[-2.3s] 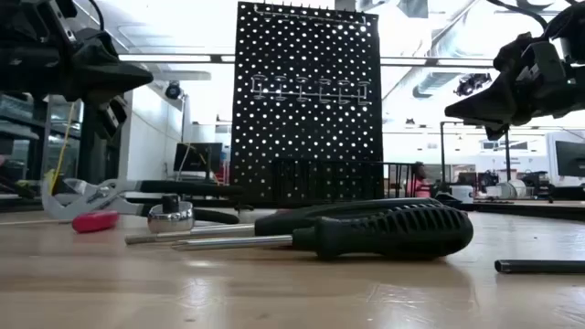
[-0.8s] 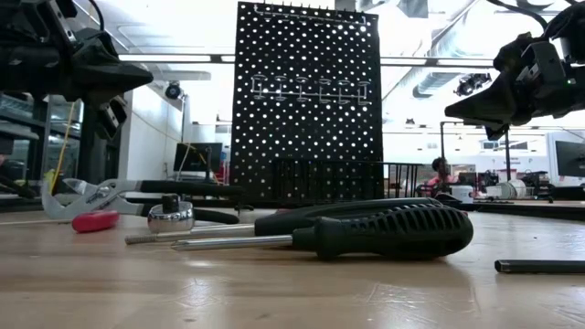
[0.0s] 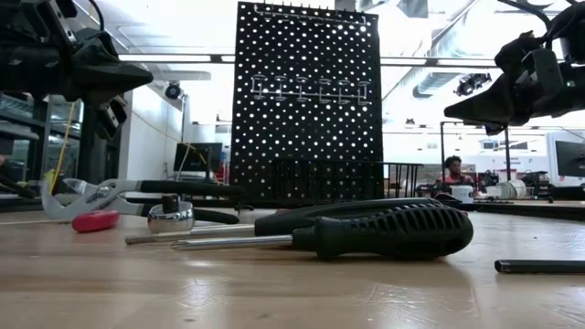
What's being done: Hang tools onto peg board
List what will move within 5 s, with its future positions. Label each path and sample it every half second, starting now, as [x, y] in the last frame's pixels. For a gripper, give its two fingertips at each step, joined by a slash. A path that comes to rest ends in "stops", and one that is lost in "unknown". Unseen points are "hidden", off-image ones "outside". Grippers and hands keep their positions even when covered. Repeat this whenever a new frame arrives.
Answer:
chrome ratchet wrench with black handle: [168, 214] [168, 214] [168, 214] [168, 214] [168, 214] [168, 214] [168, 214] [168, 214] [182, 179] [208, 127] [236, 73]
groove-joint pliers with black handles: [142, 199] [142, 199] [142, 199] [142, 199] [142, 199] [142, 199] [142, 199] [142, 199] [160, 196] [161, 199] [157, 204]
red-handled screwdriver: [77, 221] [77, 221] [77, 221] [77, 221] [77, 221] [77, 221] [77, 221] [77, 221] [88, 220] stops
robot's left gripper: [152, 80]/[152, 80] [152, 80]/[152, 80] [152, 80]/[152, 80] [154, 59]/[154, 59] outside [132, 131]/[140, 123] [151, 176]/[180, 157] [163, 212]/[195, 190] [218, 183]/[226, 174] [224, 85]/[229, 75] [231, 54]/[232, 45]
robot's right gripper: [440, 123]/[440, 123] [460, 5]/[460, 5] outside outside outside [388, 13]/[388, 30] [394, 8]/[392, 29] [391, 10]/[390, 30] [392, 10]/[391, 31] [395, 5]/[393, 26] outside

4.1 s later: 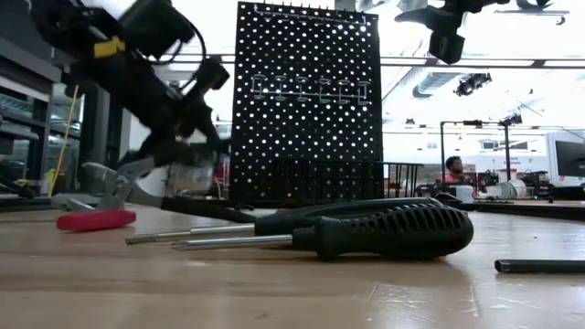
chrome ratchet wrench with black handle: [186, 170] [213, 116] [241, 62] [264, 20] [262, 13] [275, 16] [289, 16] [302, 14] [315, 13] [315, 21] [331, 52]
groove-joint pliers with black handles: [165, 196] [161, 200] [157, 205] [154, 209] stops
robot's left gripper: [222, 165]/[230, 156] [221, 78]/[225, 69] [235, 49]/[236, 39] [247, 31]/[247, 22] [253, 25]/[252, 15] [257, 38]/[257, 28] [294, 29]/[295, 18] [294, 32]/[296, 21] [322, 32]/[325, 20] [309, 37]/[313, 27] [273, 60]/[288, 30]
robot's right gripper: [392, 10]/[391, 30] [395, 4]/[393, 26] outside/[340, 2] outside/[312, 16] outside/[313, 22] [312, 4]/[313, 33] outside/[314, 32] [314, 16]/[318, 48] [298, 3]/[300, 38] [298, 31]/[299, 38] [358, 59]/[359, 63]

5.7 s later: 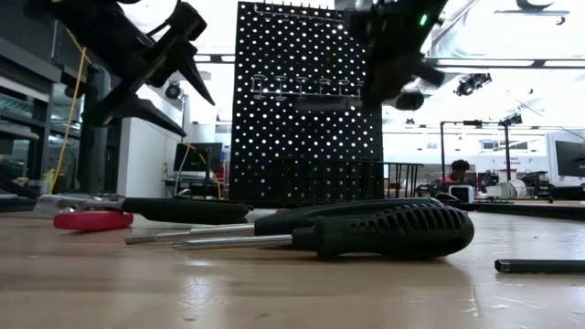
chrome ratchet wrench with black handle: [357, 103] [344, 128] [339, 154] [336, 193] stops
groove-joint pliers with black handles: [154, 209] [154, 209] [154, 209] [154, 209] [154, 208] [154, 205] [154, 208] [203, 161] [265, 102] [338, 97] [334, 120]
robot's left gripper: [186, 134]/[212, 106] [186, 132]/[211, 105] [186, 132]/[211, 105] [185, 132]/[211, 104] [103, 147]/[106, 113] [106, 190]/[78, 191] [109, 226]/[79, 234] [93, 164]/[87, 163] [271, 68]/[272, 64] [324, 101]/[326, 99] [318, 122]/[320, 123]
robot's right gripper: [362, 120]/[361, 118] [343, 140]/[342, 139] [345, 160]/[343, 156] [348, 153]/[343, 142] [364, 96]/[366, 99] [365, 93]/[369, 97] [366, 93]/[370, 97] [378, 85]/[379, 89] [381, 68]/[385, 74] [406, 51]/[410, 58] [411, 41]/[417, 49]

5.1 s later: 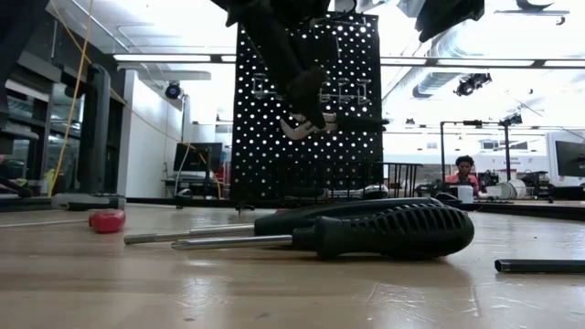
groove-joint pliers with black handles: [333, 125] [337, 89] [340, 74] [341, 78] [341, 99] [342, 122] [339, 162] [334, 188] [333, 193] stops
robot's left gripper: [319, 122]/[320, 123] [321, 86]/[323, 85] [322, 74]/[324, 73] [321, 75]/[322, 74] [251, 96]/[255, 92] [216, 78]/[226, 66] [216, 75]/[226, 62] [212, 79]/[221, 67] [191, 92]/[195, 76] [198, 84]/[184, 50] [276, 115]/[254, 76]
robot's right gripper: [411, 41]/[417, 49] [401, 28]/[403, 38] [358, 68]/[351, 62] [351, 100]/[350, 98] [364, 123]/[363, 121] [346, 141]/[346, 139] [342, 150]/[339, 140] [379, 158]/[369, 142] [414, 113]/[415, 111] [426, 98]/[431, 111] [443, 99]/[440, 111]

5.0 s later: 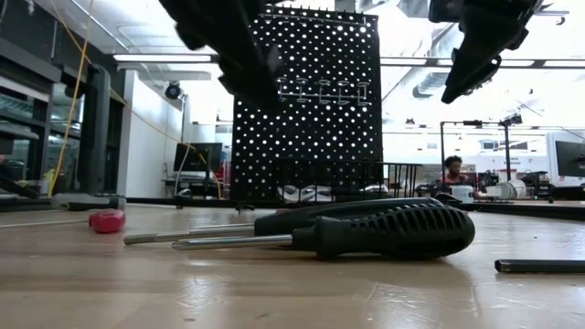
blue-handled hex driver with black shaft: [545, 267] [545, 267] [545, 267] [545, 267] [562, 277] hidden [536, 228] [536, 228] [536, 228] hidden hidden
robot's left gripper: [276, 115]/[254, 76] [209, 152]/[180, 131] [232, 154]/[216, 129] [224, 155]/[226, 128] [216, 116]/[215, 81] [233, 33]/[245, 7] [260, 35]/[269, 5] [266, 59]/[277, 30] [265, 58]/[277, 30] outside outside
robot's right gripper: [443, 99]/[440, 111] [527, 37]/[509, 75] outside outside outside [541, 126]/[540, 126] [499, 74]/[499, 74] [541, 189]/[499, 185] [467, 262]/[440, 242] [461, 152]/[460, 152] outside

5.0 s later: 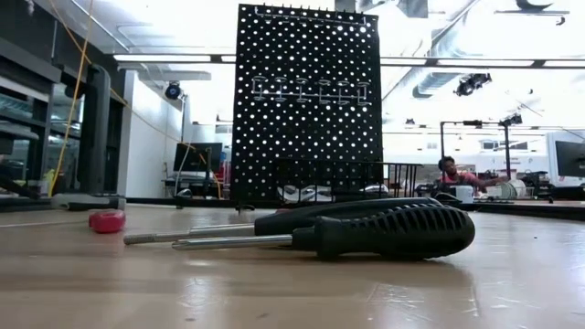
blue-handled hex driver with black shaft: hidden hidden hidden hidden hidden hidden hidden hidden hidden [285, 3] [287, 22]
robot's left gripper: outside outside outside outside outside outside outside outside outside outside [288, 13]/[288, 13]

